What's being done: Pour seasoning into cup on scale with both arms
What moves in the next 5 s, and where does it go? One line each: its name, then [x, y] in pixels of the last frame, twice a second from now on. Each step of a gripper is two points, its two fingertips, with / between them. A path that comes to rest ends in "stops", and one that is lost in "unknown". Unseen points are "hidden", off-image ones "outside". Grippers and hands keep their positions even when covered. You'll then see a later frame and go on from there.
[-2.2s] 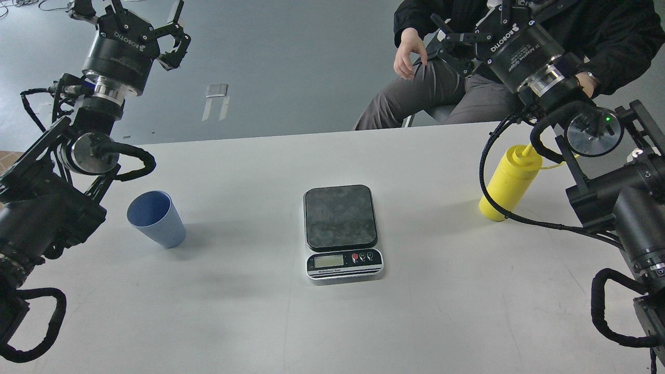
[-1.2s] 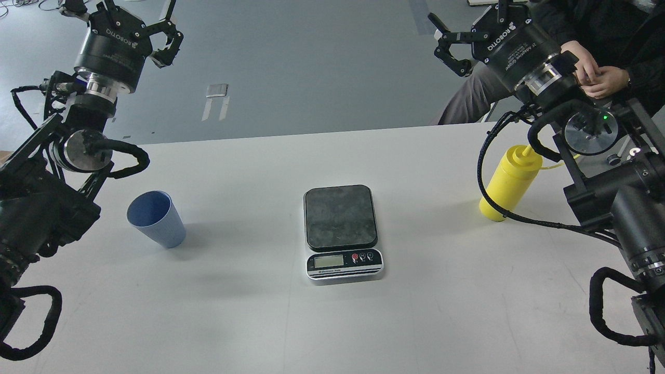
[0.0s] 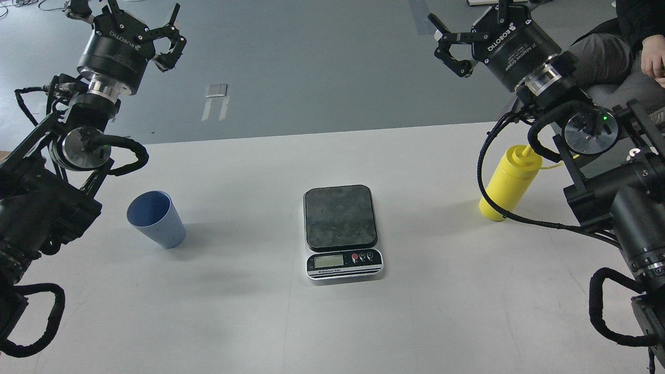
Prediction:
robot's left gripper: outside/[168, 2] outside/[175, 4] outside/[175, 4] outside/[175, 4] outside/[184, 6] [226, 32]/[217, 52] [195, 163]/[162, 141] [153, 192]/[119, 172] [136, 190]/[109, 178] [144, 196]/[122, 186] [144, 195]/[144, 195]

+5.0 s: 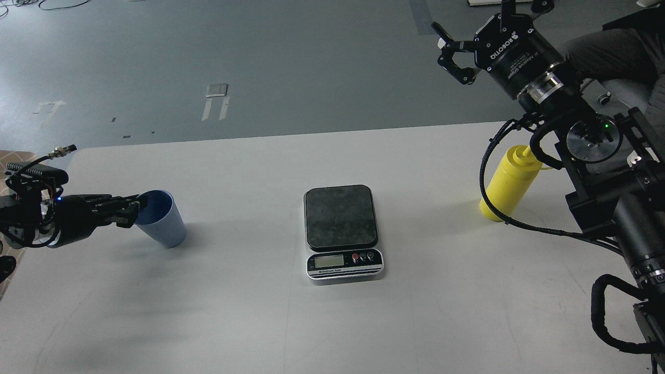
blue cup: [160, 218] [223, 134] [328, 144] [363, 186] [350, 196] [337, 194] stops
robot's left gripper: [144, 193]/[144, 193] [184, 94]/[184, 94] [334, 97]/[334, 97] [367, 158]/[367, 158] [345, 163]/[345, 163] [333, 165]/[333, 165] [332, 166]/[332, 166] [332, 166]/[332, 166] [339, 170]/[328, 160] [348, 165]/[321, 146] [344, 133]/[317, 127]

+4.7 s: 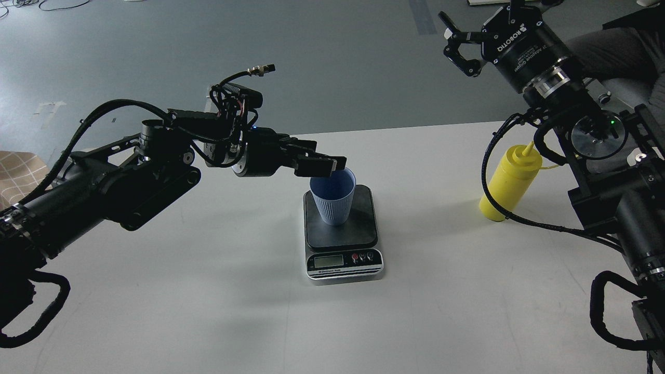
robot's left gripper: [346, 155]/[318, 140] [314, 40]/[300, 65] outside/[194, 26] [133, 5]/[179, 42] [129, 3]/[176, 41] stops
robot's right gripper: outside/[444, 7] outside/[443, 7] outside/[445, 9] outside outside/[607, 77] [645, 184]/[581, 200] [586, 193]/[534, 204] [553, 192]/[505, 203] [544, 178]/[498, 188] [528, 169]/[486, 178] [517, 169]/[491, 175]

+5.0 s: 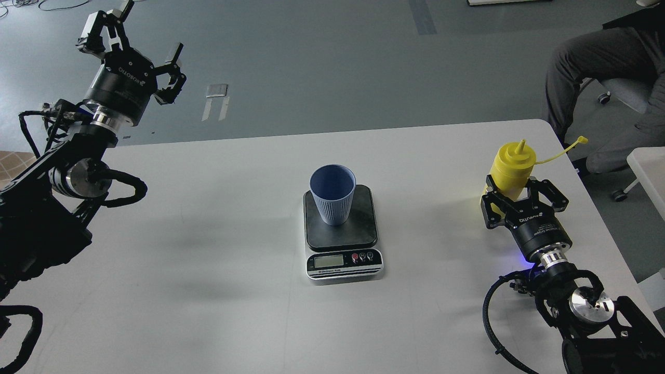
yellow squeeze bottle: [508, 178] [570, 75] [485, 30] [381, 58] [320, 103] [319, 115] [322, 117] [325, 105] [383, 44] [480, 33] [507, 77]
robot's right gripper: [517, 168]/[492, 174] [581, 59]/[554, 76] [478, 5]/[484, 26] [357, 70]/[377, 69] [301, 116]/[322, 106] [309, 124]/[320, 118] [317, 118]/[317, 118] [317, 111]/[317, 111] [364, 31]/[364, 31] [489, 23]/[489, 23] [504, 78]/[504, 78]

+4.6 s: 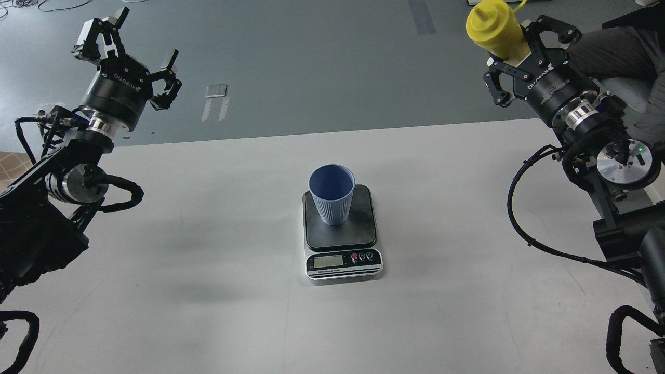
yellow squeeze bottle: [503, 35] [508, 89] [512, 141] [510, 159] [511, 175] [513, 185] [515, 191] stops
robot's right gripper: [501, 31]/[501, 31] [513, 91]/[513, 91] [507, 134]/[507, 134] [507, 153]/[507, 153] [508, 169]/[507, 169] [516, 175]/[500, 179] [534, 179]/[491, 189] [540, 186]/[495, 196] [551, 202]/[503, 212] [552, 207]/[501, 221] [544, 107]/[496, 150]

